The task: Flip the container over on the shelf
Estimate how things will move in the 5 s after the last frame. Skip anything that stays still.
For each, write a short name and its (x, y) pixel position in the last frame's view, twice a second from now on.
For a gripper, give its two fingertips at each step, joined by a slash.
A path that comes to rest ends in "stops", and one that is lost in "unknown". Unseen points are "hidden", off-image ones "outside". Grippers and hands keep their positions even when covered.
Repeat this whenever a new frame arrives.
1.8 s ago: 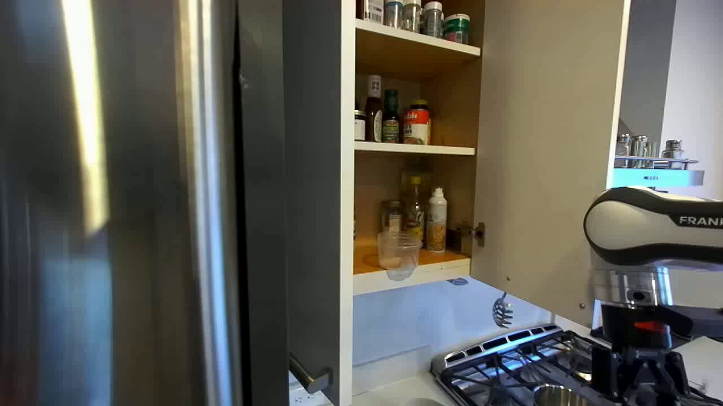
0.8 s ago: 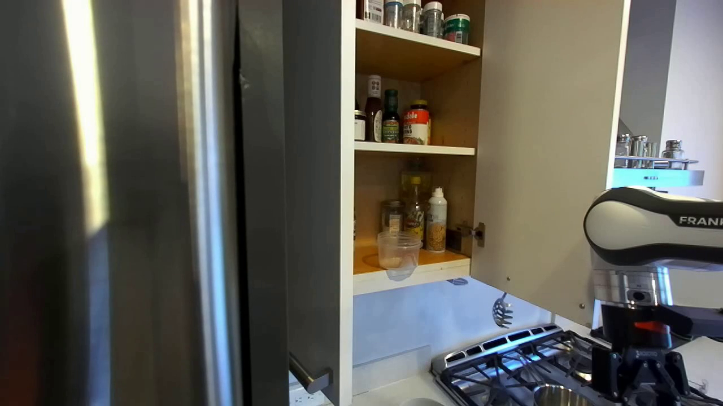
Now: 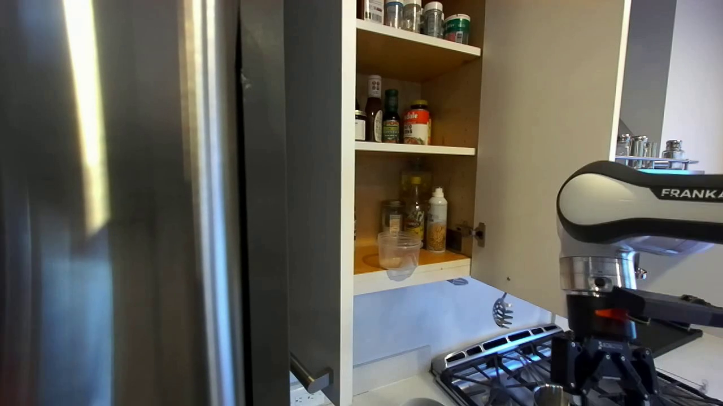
gripper: outside outside/(510, 389) outside/(498, 387) (493, 356)/(447, 324) (450, 312)/(420, 277) (439, 306)/(414, 270) (438, 295)/(417, 260) (434, 279)/(420, 243) (425, 271)/(416, 234) (416, 272)/(409, 235) (416, 270)/(410, 236)

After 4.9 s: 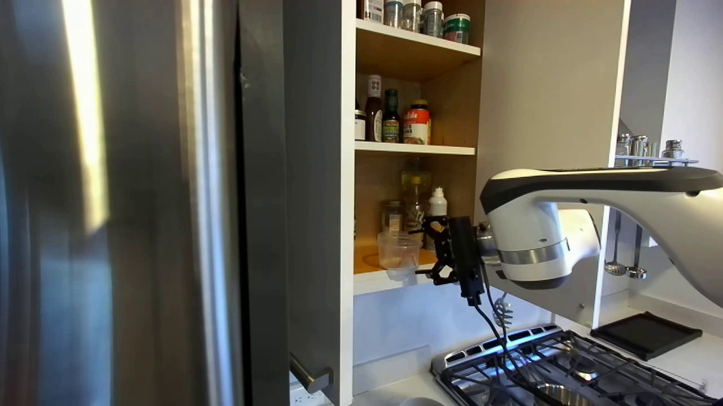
clear plastic container: (399, 255) (395, 246) (395, 234) (395, 224) (387, 231) (386, 235) (384, 239) stops
gripper: (417, 271)/(410, 235) (411, 259)/(408, 243) (409, 252)/(408, 249) (401, 250)/(401, 246) (390, 259)/(390, 255) (386, 267)/(386, 264) (385, 265)/(385, 262) (380, 263)/(380, 261) (376, 257)/(377, 255) stops

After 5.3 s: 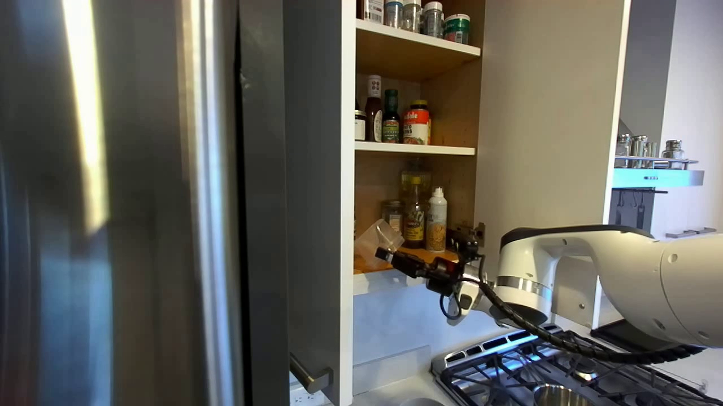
clear plastic container: (380, 242) (378, 245) (384, 247) (391, 250) (395, 252) (393, 253) (393, 253) (393, 252) (389, 248) stops

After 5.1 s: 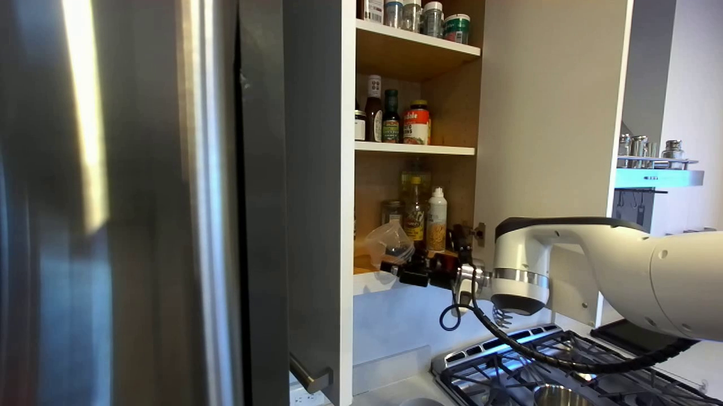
gripper: (380, 266)/(385, 251) (384, 271)/(390, 255) (382, 266)/(391, 249) (375, 275)/(388, 259) (378, 275)/(390, 258) (385, 279)/(396, 260) (388, 276)/(398, 259) (398, 272)/(408, 257) (399, 275)/(410, 261) (394, 272)/(407, 258) (400, 279)/(412, 261)

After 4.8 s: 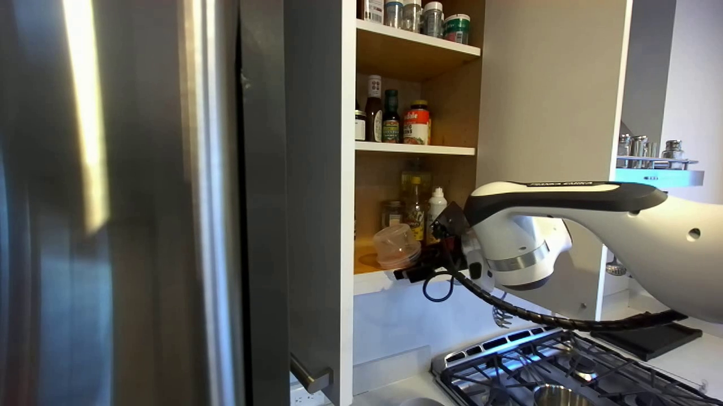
gripper: (396, 276)/(409, 259) (402, 278)/(413, 259) (399, 279)/(408, 258) (404, 285)/(408, 261) (415, 282)/(416, 257) (415, 287)/(414, 261) (414, 286)/(411, 259) (410, 270)/(412, 244) (409, 268)/(414, 243) (409, 268)/(414, 243) (440, 260)/(442, 237)

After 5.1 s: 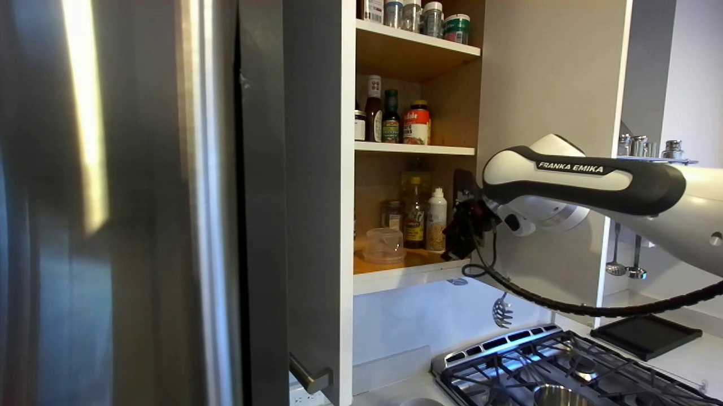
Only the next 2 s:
gripper: (444, 259)/(445, 236) (453, 249)/(452, 227) (457, 240)/(456, 217) (462, 237)/(462, 214) (467, 237)/(466, 214)

